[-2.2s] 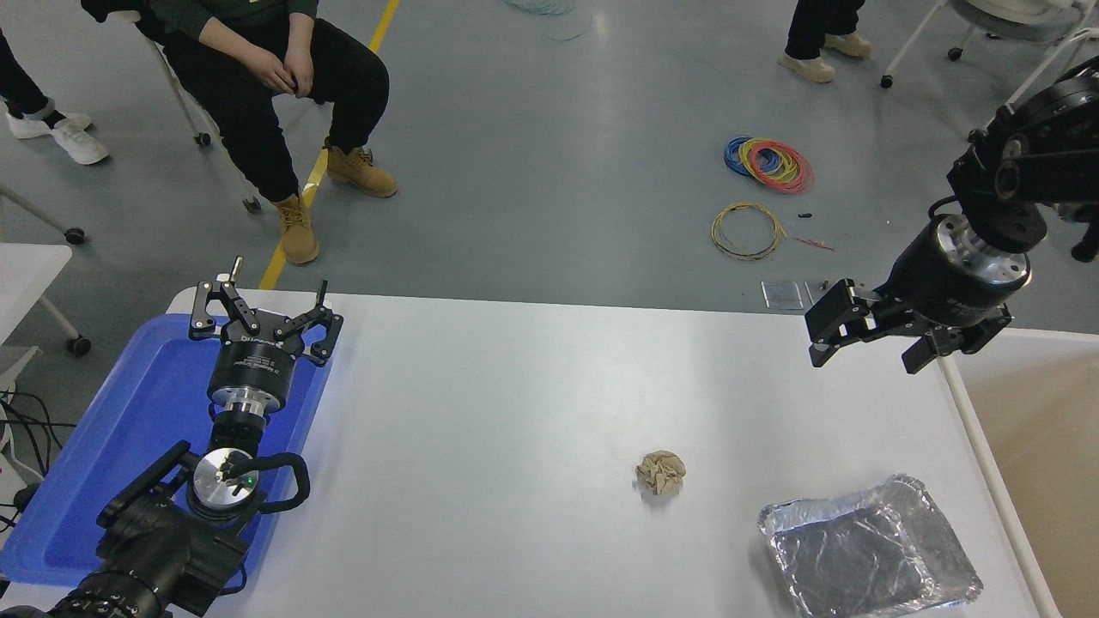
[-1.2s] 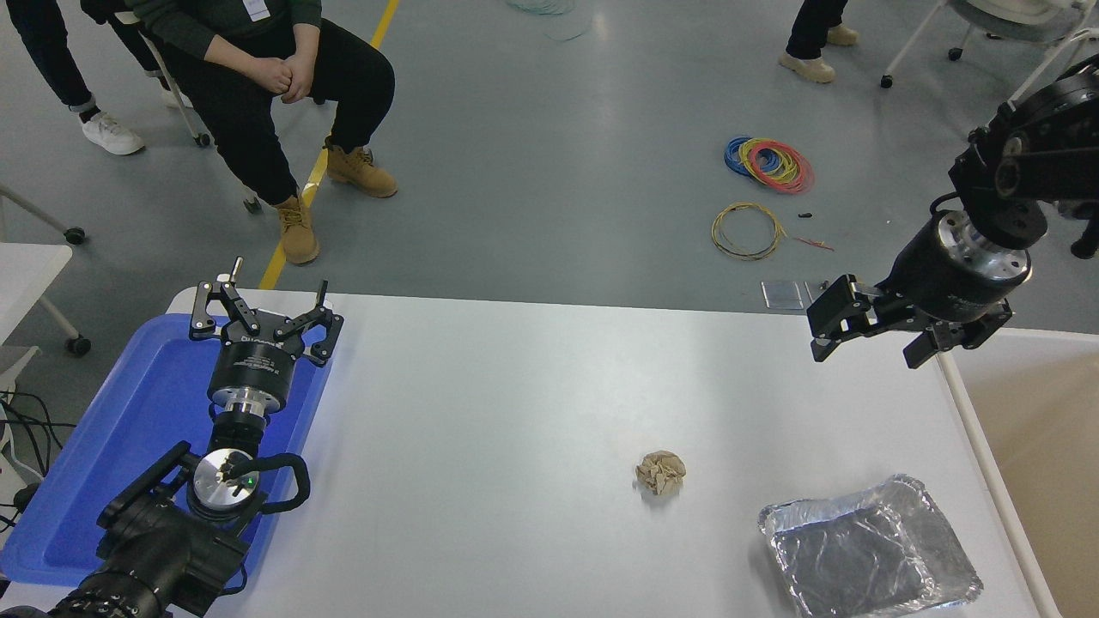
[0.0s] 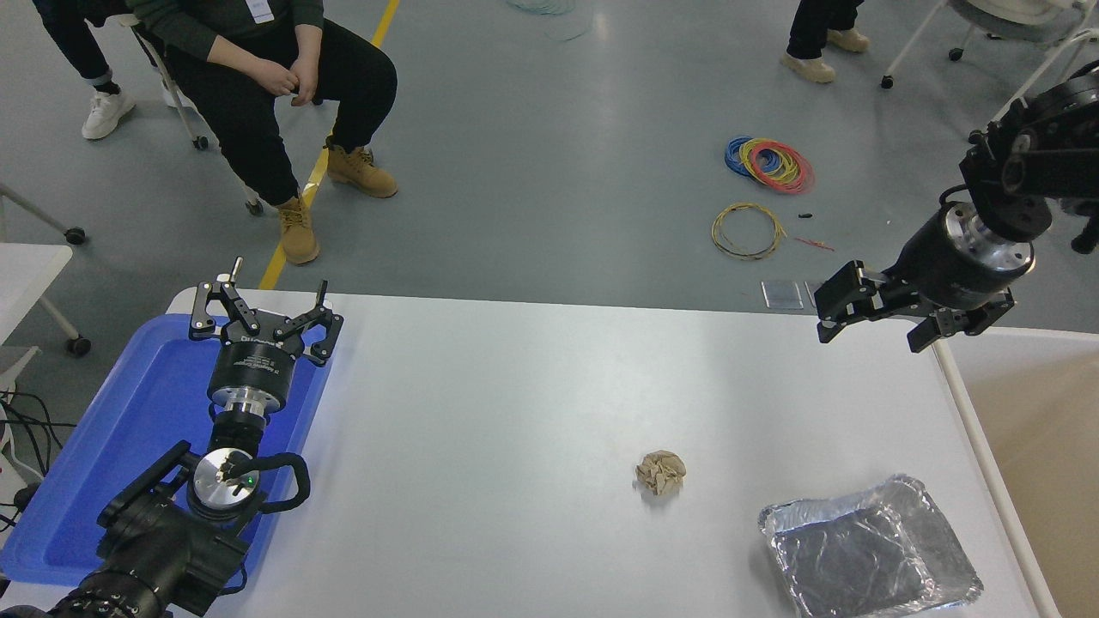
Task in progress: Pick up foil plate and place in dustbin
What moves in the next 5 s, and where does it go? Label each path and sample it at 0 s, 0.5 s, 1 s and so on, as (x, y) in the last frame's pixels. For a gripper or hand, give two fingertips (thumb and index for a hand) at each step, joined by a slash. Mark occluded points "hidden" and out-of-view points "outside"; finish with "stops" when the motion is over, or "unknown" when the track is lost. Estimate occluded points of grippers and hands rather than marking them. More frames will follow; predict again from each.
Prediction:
silver foil plate: (869, 549) (869, 549) (869, 549) (869, 549) (869, 549) (869, 549) (869, 549) (869, 549) (869, 549) (865, 558) (860, 574)
robot's right gripper: (828, 334)/(912, 343) (863, 322)/(948, 336) (941, 359)/(1029, 380) (976, 440)/(1069, 465) (961, 485)/(1047, 531) (954, 528)/(1031, 593) (914, 559)/outside (901, 574)/outside (904, 599)/outside (917, 615)/(917, 615) (913, 614)/(913, 614)

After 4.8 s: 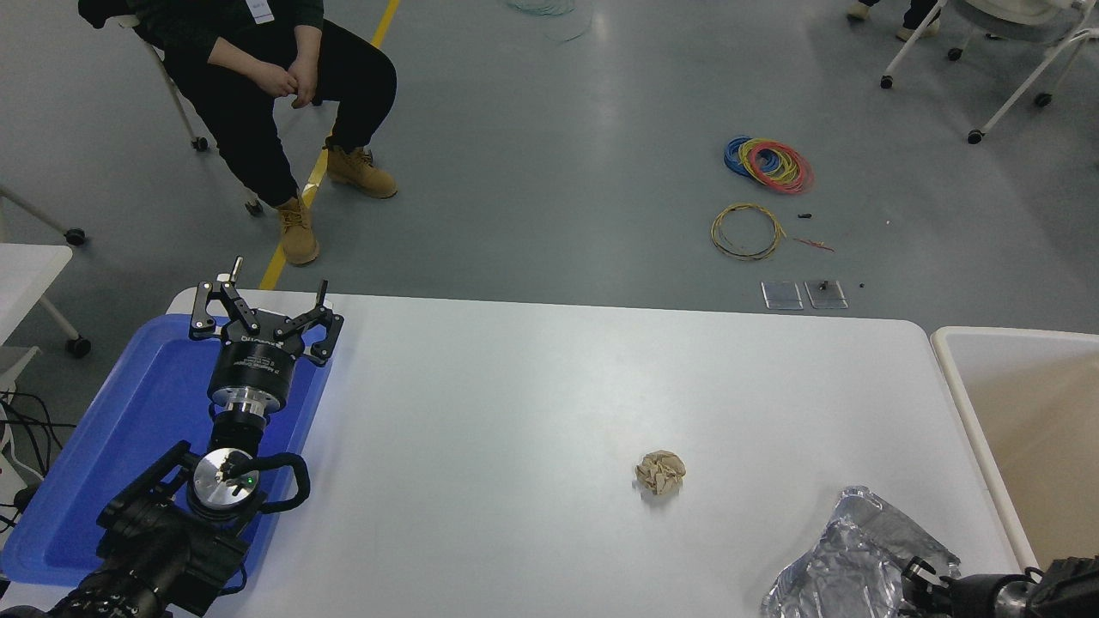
silver foil plate: (859, 575) (871, 562) (912, 508) (951, 426) (959, 364) (970, 330) (1024, 309) (1089, 339) (1094, 381) (1097, 415) (1089, 444)
left hand: (295, 79)/(294, 91) (295, 79)/(294, 91) (294, 78)/(293, 90) (288, 72)/(286, 86) (275, 62)/(272, 77) (263, 63)/(263, 80) (236, 80)/(242, 104) (243, 83)/(245, 104) (263, 88)/(267, 108) (276, 90)/(283, 109) (279, 90)/(287, 108)
right hand: (292, 86)/(295, 106) (292, 86)/(295, 106) (291, 85)/(294, 106) (286, 80)/(288, 101) (272, 68)/(275, 89) (274, 56)/(279, 76) (303, 26)/(311, 43) (306, 23)/(313, 42) (308, 26)/(316, 48) stops
robot's right gripper: (914, 614)/(914, 614) (926, 596)/(926, 596) (975, 522)/(975, 522) (1013, 415)/(1013, 415) (1018, 332)/(1018, 332) (1017, 315)/(1017, 315) outside outside outside outside outside

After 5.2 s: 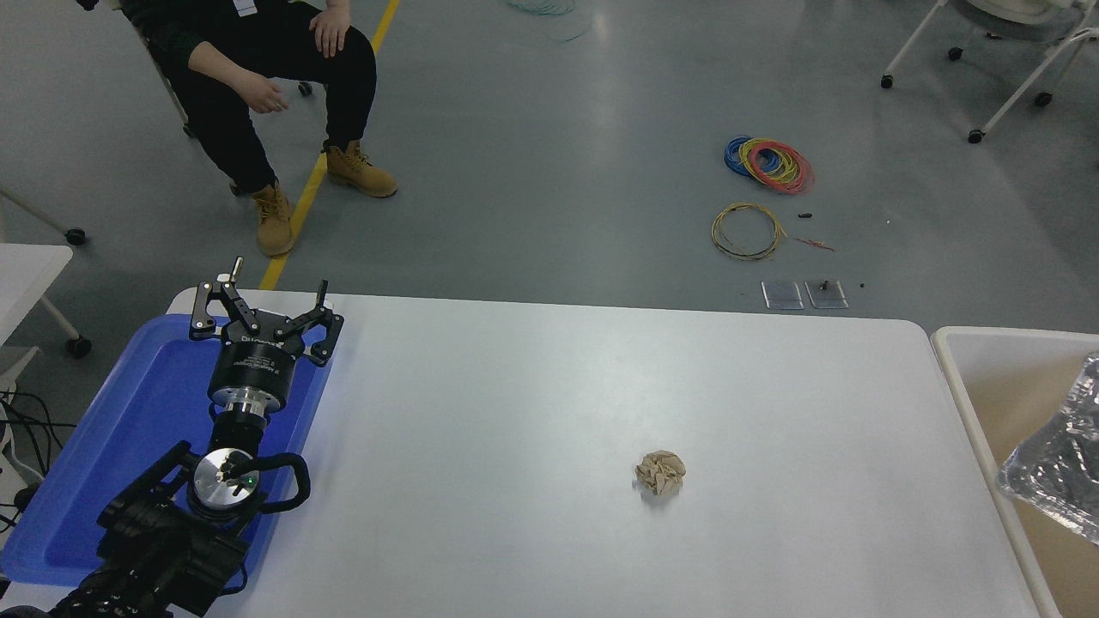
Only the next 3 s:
robot's right gripper: outside outside outside outside outside (956, 137)/(1033, 165) (849, 198)/(925, 219)

